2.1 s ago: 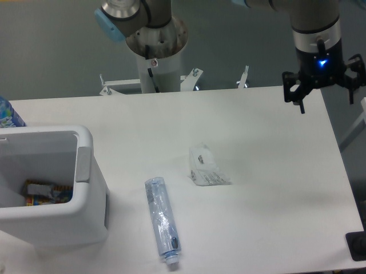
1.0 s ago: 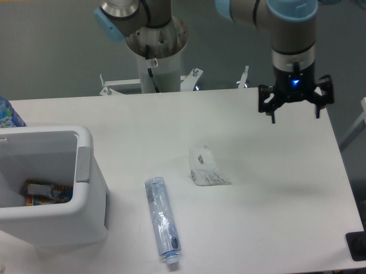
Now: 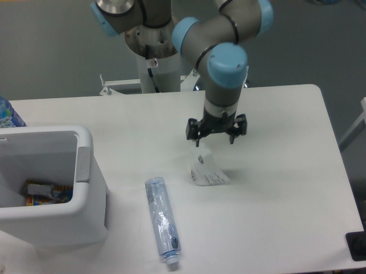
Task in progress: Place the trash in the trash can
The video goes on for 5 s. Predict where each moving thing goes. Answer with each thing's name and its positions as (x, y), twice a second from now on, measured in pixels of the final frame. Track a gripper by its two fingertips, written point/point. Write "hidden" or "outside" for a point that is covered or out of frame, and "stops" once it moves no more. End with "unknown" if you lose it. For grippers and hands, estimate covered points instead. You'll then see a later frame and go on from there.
white plastic wrapper: (207, 168) (207, 168) (207, 168) (206, 172) (218, 175) (204, 177) (180, 179) (84, 173) (49, 175) (51, 188) (51, 188)
gripper: (232, 140)/(200, 143) (215, 152)/(185, 154) (213, 152)/(184, 154) (204, 155)/(200, 155) (206, 157)/(206, 157) (217, 169)/(217, 169) (197, 167)/(197, 167) (54, 145)/(54, 145) (27, 141)/(17, 139) (45, 133)/outside (155, 145)/(108, 147)

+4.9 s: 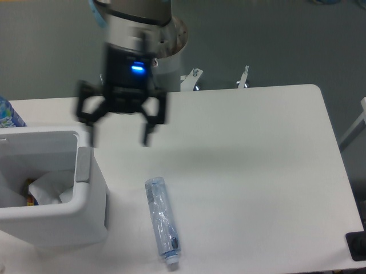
clear plastic bottle: (163, 220) (163, 220) (163, 220) (163, 220) (163, 220) (163, 220) (163, 220) (163, 220) (163, 220) (163, 219) (185, 218)
gripper: (142, 144)/(94, 144) (245, 162)/(208, 175) (258, 203)/(223, 216) (244, 240)/(212, 251) (218, 257)/(184, 266) (195, 267)/outside (189, 269)/outside (187, 267)/(165, 271) (182, 266)/(169, 269) (179, 266)/(172, 268) (203, 264)/(196, 266)

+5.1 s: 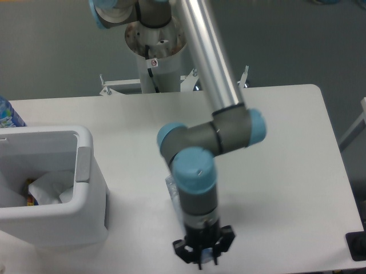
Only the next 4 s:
clear plastic bottle: (188, 217) (208, 214) (193, 194) (152, 175) (109, 164) (60, 164) (44, 175) (47, 184) (49, 189)
gripper: (210, 263)/(204, 265) (251, 270)/(244, 273) (243, 235)/(233, 239) (164, 214)/(153, 216) (121, 203)/(109, 205) (53, 201)/(40, 201) (26, 226)/(10, 226) (53, 222)/outside (136, 216)/(78, 226)

